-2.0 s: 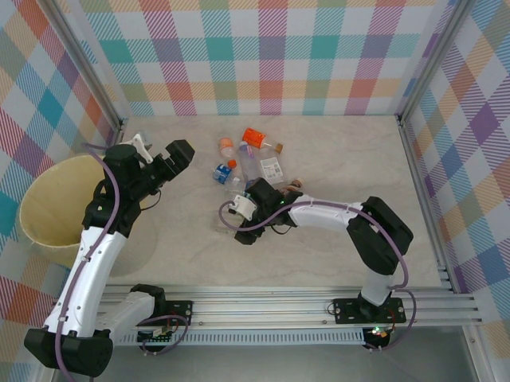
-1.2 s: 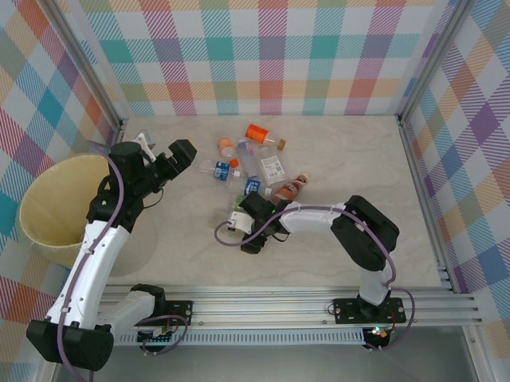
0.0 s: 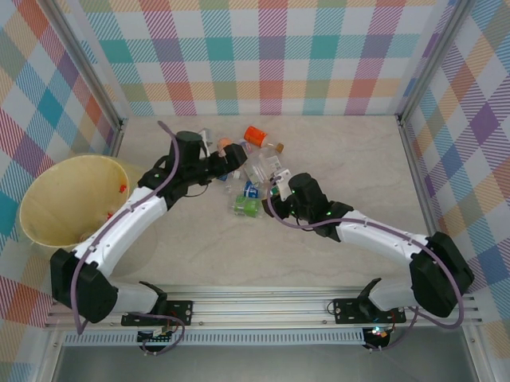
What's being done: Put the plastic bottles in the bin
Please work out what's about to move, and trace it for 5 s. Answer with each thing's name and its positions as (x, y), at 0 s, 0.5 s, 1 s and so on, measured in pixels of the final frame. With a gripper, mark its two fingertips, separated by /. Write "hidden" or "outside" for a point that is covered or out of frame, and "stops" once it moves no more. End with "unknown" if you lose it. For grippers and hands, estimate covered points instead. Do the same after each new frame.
clear bottle with green neck band: (257, 174) (259, 172) (256, 171) (248, 168) (227, 162) (181, 152) hidden hidden hidden hidden hidden
robot's left gripper: (222, 168)/(244, 155) (249, 165)/(269, 155) (253, 165)/(267, 158) (249, 162)/(261, 156) (227, 153)/(240, 147) (169, 136)/(187, 130) (87, 129)/(112, 120) (56, 167)/(78, 155) (77, 189)/(96, 177) (87, 196)/(112, 180) (90, 193)/(119, 172)
robot's right gripper: (264, 200)/(273, 194) (262, 200)/(271, 195) (259, 199)/(267, 194) (253, 209)/(272, 193) (272, 194)/(296, 178) (274, 192)/(301, 181) (273, 189)/(300, 179) (271, 187)/(298, 177) (267, 190)/(293, 178) (268, 191)/(294, 179) (271, 188)/(298, 180)

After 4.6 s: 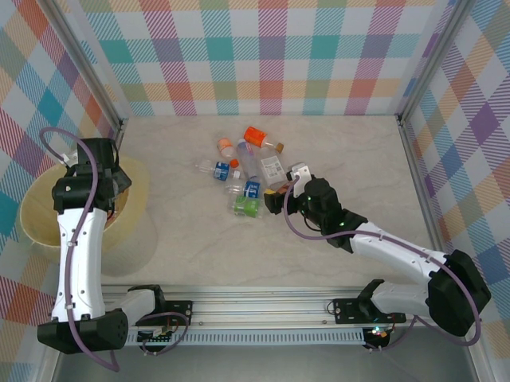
brown coffee bottle: (290, 189) (290, 190) (290, 190) (290, 191) (292, 191) hidden (289, 166) (277, 157) (258, 151) (248, 152) (243, 157)
robot's left gripper: (87, 196)/(112, 179) (91, 191)/(121, 169) (113, 176)/(140, 156) (141, 166)/(162, 151) (148, 165)/(168, 151) (167, 162)/(185, 151) (192, 161)/(210, 152) (218, 159)/(237, 149) (240, 144)/(257, 134) (246, 137)/(254, 134) (246, 141)/(253, 139)
robot's right gripper: (268, 191)/(294, 179) (274, 185)/(302, 180) (284, 183)/(309, 191) (279, 190)/(298, 201) (284, 194)/(299, 203) (289, 194)/(301, 200) (286, 187)/(299, 190) (269, 180)/(280, 180) (249, 171)/(257, 167) (244, 174)/(252, 169) (241, 179)/(251, 174)

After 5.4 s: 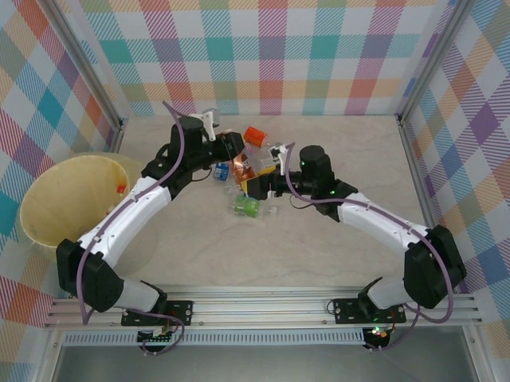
brown coffee bottle: (238, 161) (206, 162) (161, 147) (125, 163) (90, 179) (54, 195) (75, 204) (92, 212) (96, 213) hidden (96, 213)
robot's left gripper: (234, 142)/(242, 139) (194, 137)/(204, 134) (142, 120)/(155, 116) (69, 130)/(85, 124) (30, 174)/(43, 166) (26, 199)/(37, 189) (16, 218)/(39, 193) (43, 205)/(70, 175) (88, 176)/(116, 151) (158, 153)/(187, 137) (196, 150)/(222, 136)
robot's right gripper: (243, 184)/(257, 175) (258, 186)/(277, 179) (260, 181)/(281, 181) (268, 174)/(291, 173) (274, 170)/(299, 169) (272, 165)/(298, 163) (272, 166)/(298, 164) (274, 166)/(299, 165) (277, 163)/(304, 164) (277, 173)/(304, 172) (258, 195)/(281, 188)

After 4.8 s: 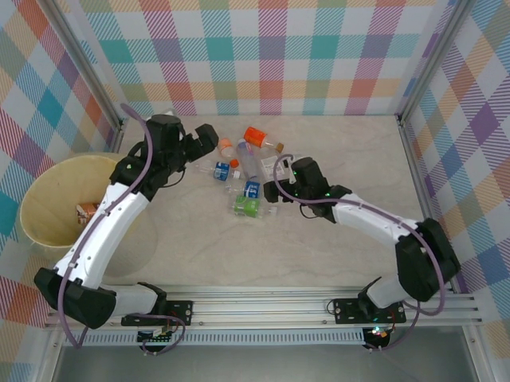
green-label bottle: (253, 207) (253, 207) (248, 209) (245, 208) (248, 200) (251, 191) (253, 185) (254, 183) (254, 182) (244, 180) (212, 164)
blue-label water bottle: (247, 189) (247, 189) (247, 192) (246, 194) (244, 196) (242, 198) (240, 201) (238, 205) (235, 209) stops
robot's left gripper: (184, 149)/(211, 134) (200, 152)/(225, 138) (200, 154)/(225, 140) (200, 155)/(225, 141) (199, 156)/(225, 142) (204, 161)/(228, 148) (224, 168)/(245, 160) (240, 170)/(261, 164) (246, 169)/(259, 165) (238, 168)/(251, 163) (196, 149)/(210, 143)
robot's right gripper: (268, 188)/(294, 183) (252, 210)/(271, 198) (247, 223)/(262, 208) (245, 227)/(258, 211) (246, 223)/(255, 211) (248, 210)/(259, 200) (251, 195)/(264, 188) (247, 190)/(259, 184) (245, 192)/(257, 185) (239, 201)/(258, 185) (240, 209)/(256, 190)

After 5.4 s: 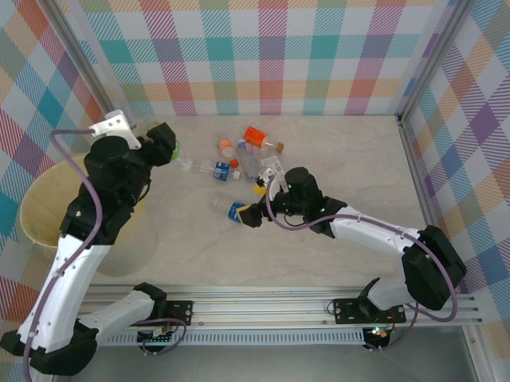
green-label bottle: (167, 148) (89, 151) (90, 179) (96, 197) stops
robot's left gripper: (145, 132)/(164, 125) (62, 149)/(85, 135) (72, 173)/(91, 161) (81, 183)/(110, 164) (89, 181)/(119, 159) (124, 160)/(151, 140) (196, 177)/(222, 160) (208, 205)/(230, 185) (217, 216)/(237, 195) (223, 214)/(236, 200) (222, 209)/(234, 199)
robot's right gripper: (238, 211)/(253, 192) (237, 211)/(252, 191) (239, 208)/(255, 188) (242, 208)/(259, 188) (243, 216)/(260, 197) (240, 224)/(256, 206) (251, 214)/(272, 195) (268, 196)/(294, 182) (272, 198)/(299, 185) stops

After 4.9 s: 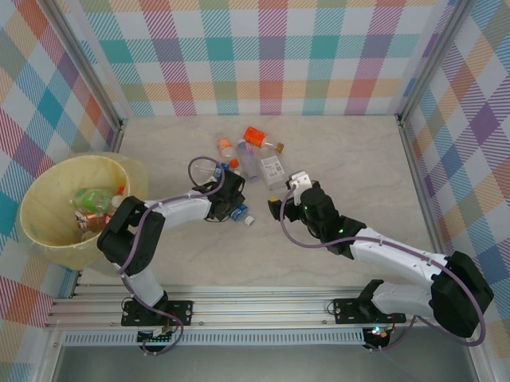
blue-label water bottle: (234, 208) (225, 199) (207, 166) (165, 166) (117, 173) (69, 180) (59, 195) (71, 213) hidden hidden (73, 216)
robot's left gripper: (224, 209)/(236, 198) (214, 193)/(229, 185) (200, 155)/(218, 150) (148, 129)/(169, 123) (73, 151)/(95, 137) (57, 188)/(76, 173) (43, 208)/(61, 193) (35, 217)/(65, 190) (76, 189)/(103, 161) (150, 155)/(179, 138) (199, 150)/(226, 138)
robot's right gripper: (273, 198)/(301, 185) (268, 188)/(296, 176) (268, 187)/(295, 175) (269, 185)/(297, 174) (269, 185)/(297, 174) (267, 178)/(296, 168) (267, 179)/(295, 168) (265, 176)/(294, 166) (266, 175)/(295, 166) (269, 170)/(298, 164) (279, 161)/(306, 159)

